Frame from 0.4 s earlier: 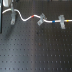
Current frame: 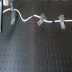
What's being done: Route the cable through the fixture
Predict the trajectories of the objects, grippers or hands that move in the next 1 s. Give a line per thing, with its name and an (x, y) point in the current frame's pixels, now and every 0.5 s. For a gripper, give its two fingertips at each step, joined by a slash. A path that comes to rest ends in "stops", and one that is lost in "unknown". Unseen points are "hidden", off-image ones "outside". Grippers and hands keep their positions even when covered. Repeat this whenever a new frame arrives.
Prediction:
robot gripper: (12, 11)/(13, 10) (12, 11)/(12, 10) (11, 13)/(11, 12)

